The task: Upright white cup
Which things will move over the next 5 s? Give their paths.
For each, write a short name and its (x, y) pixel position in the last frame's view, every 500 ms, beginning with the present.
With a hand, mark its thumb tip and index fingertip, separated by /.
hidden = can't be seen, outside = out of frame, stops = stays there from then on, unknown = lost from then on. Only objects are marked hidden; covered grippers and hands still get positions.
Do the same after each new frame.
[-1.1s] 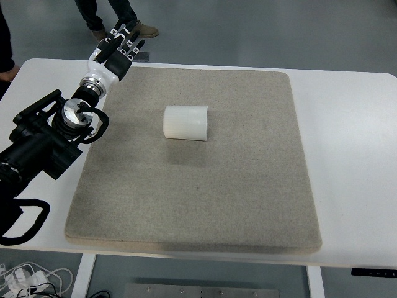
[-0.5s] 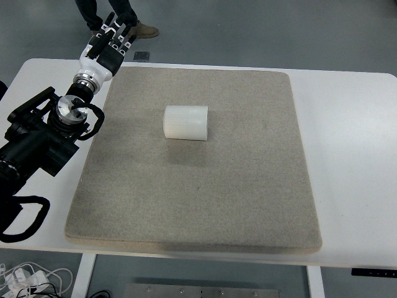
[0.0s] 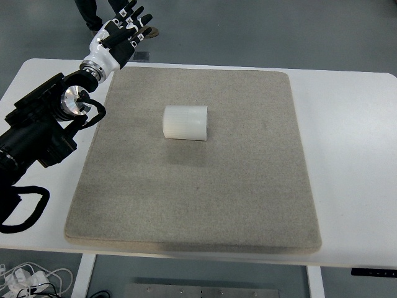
white cup: (185, 123) (185, 123) (185, 123) (185, 123) (185, 123) (185, 123) (188, 115) (183, 90) (176, 72) (166, 64) (166, 69)
black and white robot hand: (135, 30)/(135, 1) (186, 56)/(187, 14) (190, 104)/(205, 61) (182, 130)/(206, 91) (190, 139)/(216, 103) (192, 141)/(215, 109) (195, 133)/(216, 103) (193, 105)/(207, 71) (185, 81)/(191, 43) (173, 70)/(172, 30) (173, 75)/(168, 35)

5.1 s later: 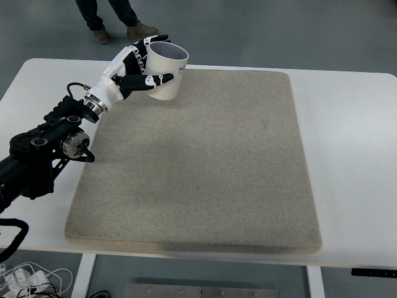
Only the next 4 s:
white cup: (166, 70) (174, 81) (181, 95) (181, 101) (179, 103) (176, 105) stops
black and white robot hand: (173, 76)/(167, 37) (183, 88)/(177, 49) (190, 103)/(185, 65) (190, 109)/(186, 72) (190, 109)/(183, 68) (192, 92)/(181, 46) (184, 55)/(167, 17) (153, 13)/(128, 0) (126, 0)/(99, 0)

